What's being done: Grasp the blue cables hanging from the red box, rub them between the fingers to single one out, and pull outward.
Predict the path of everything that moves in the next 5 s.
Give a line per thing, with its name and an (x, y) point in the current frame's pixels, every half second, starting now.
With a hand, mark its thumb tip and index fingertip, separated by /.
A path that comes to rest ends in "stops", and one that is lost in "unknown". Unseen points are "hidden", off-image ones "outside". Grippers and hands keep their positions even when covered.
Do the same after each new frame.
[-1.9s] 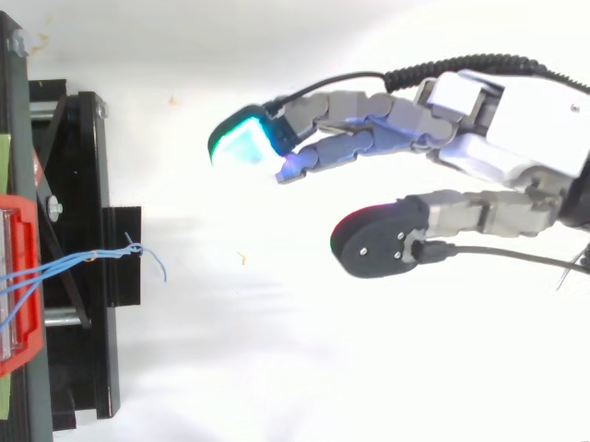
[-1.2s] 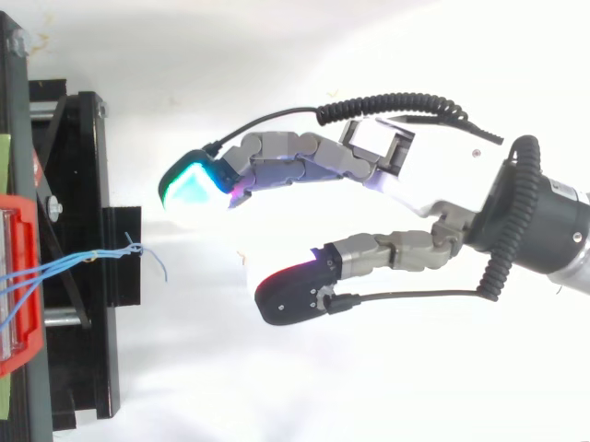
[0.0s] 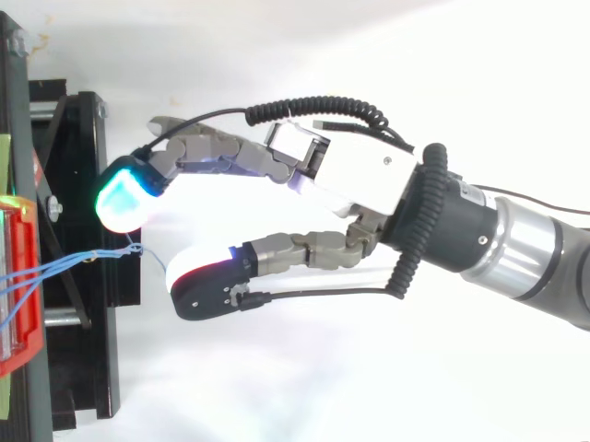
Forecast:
blue cables: (72, 262) (71, 262) (70, 272) (72, 283) (79, 288) (81, 298) (89, 308) (101, 316) (107, 312) (109, 305) (107, 314)
robot hand: (171, 286)/(113, 224) (148, 298)/(96, 243) (135, 312)/(98, 275) (129, 331)/(101, 291) (129, 343)/(105, 302) (117, 346)/(101, 319) (126, 350)/(114, 332) (150, 356)/(146, 339) (156, 336)/(162, 328) (156, 333)/(159, 320) (145, 363)/(142, 337)

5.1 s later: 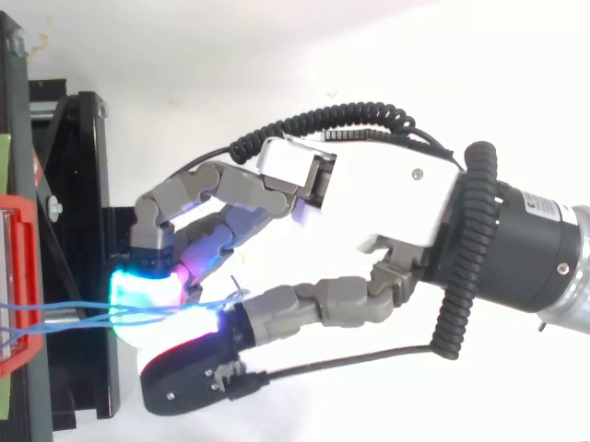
blue cables: (107, 317) (114, 325) (116, 334) (119, 342) (121, 334) (121, 326) (126, 326) (126, 329) (129, 344) (135, 330) (138, 323)
robot hand: (142, 369)/(138, 341) (130, 338)/(140, 335) (146, 363)/(153, 353) (164, 382)/(162, 361) (157, 364)/(161, 351) (147, 354)/(159, 342) (167, 372)/(172, 341) (188, 387)/(178, 344) (183, 403)/(170, 362) (168, 329)/(179, 332) (184, 348)/(188, 327)

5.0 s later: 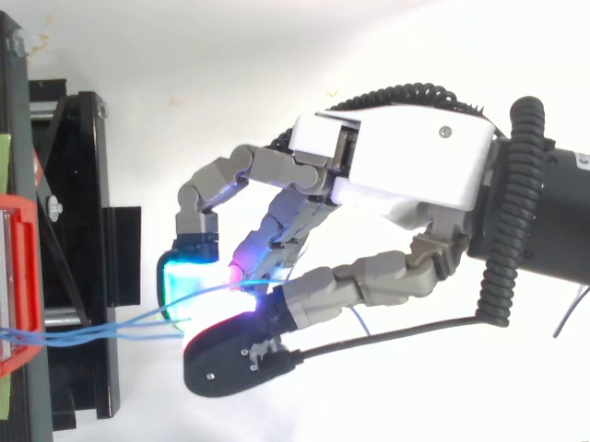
blue cables: (138, 323) (139, 325) (140, 326) (140, 327) (140, 328) (142, 329) (146, 336) (151, 350) (152, 360) stops
robot hand: (184, 348)/(188, 327) (187, 345)/(194, 327) (189, 341)/(199, 326) (192, 344)/(202, 328) (195, 356)/(199, 334) (194, 350)/(201, 333) (200, 340)/(216, 335) (225, 369)/(231, 352) (232, 381)/(231, 361) (219, 367)/(229, 362) (208, 357)/(228, 363)

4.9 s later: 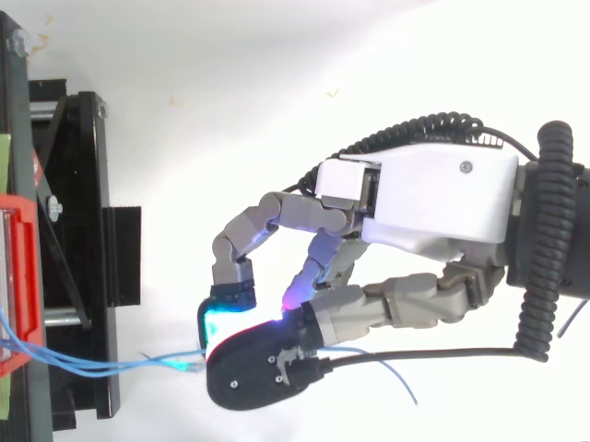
blue cables: (149, 362) (157, 355) (158, 355) (157, 355) (160, 351) (160, 353) (166, 346) (162, 319) (150, 323) (142, 330) (141, 330)
robot hand: (208, 356)/(227, 363) (208, 358)/(230, 363) (218, 379)/(237, 365) (223, 388)/(244, 365) (223, 386)/(247, 363) (223, 385)/(247, 363) (227, 381)/(250, 357) (247, 361)/(264, 340) (229, 374)/(243, 354) (213, 389)/(225, 368) (210, 390)/(222, 369)

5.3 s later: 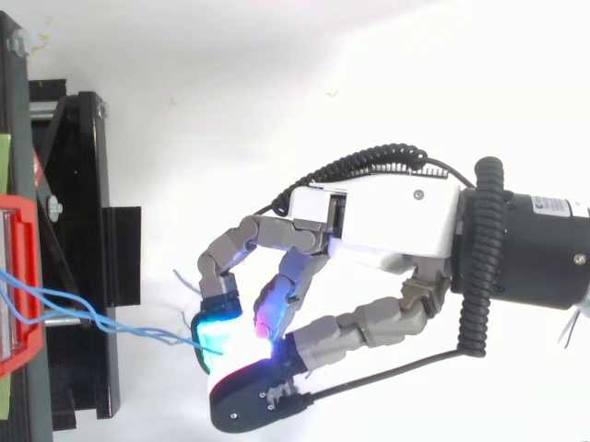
blue cables: (140, 331) (140, 331) (141, 331) (149, 320) (179, 275) (174, 256) (167, 250) stops
robot hand: (209, 391)/(221, 369) (210, 390)/(221, 369) (211, 389)/(223, 368) (230, 373)/(242, 355) (306, 319)/(312, 309) (308, 321)/(307, 315) (289, 335)/(283, 329) (281, 340)/(274, 334) stops

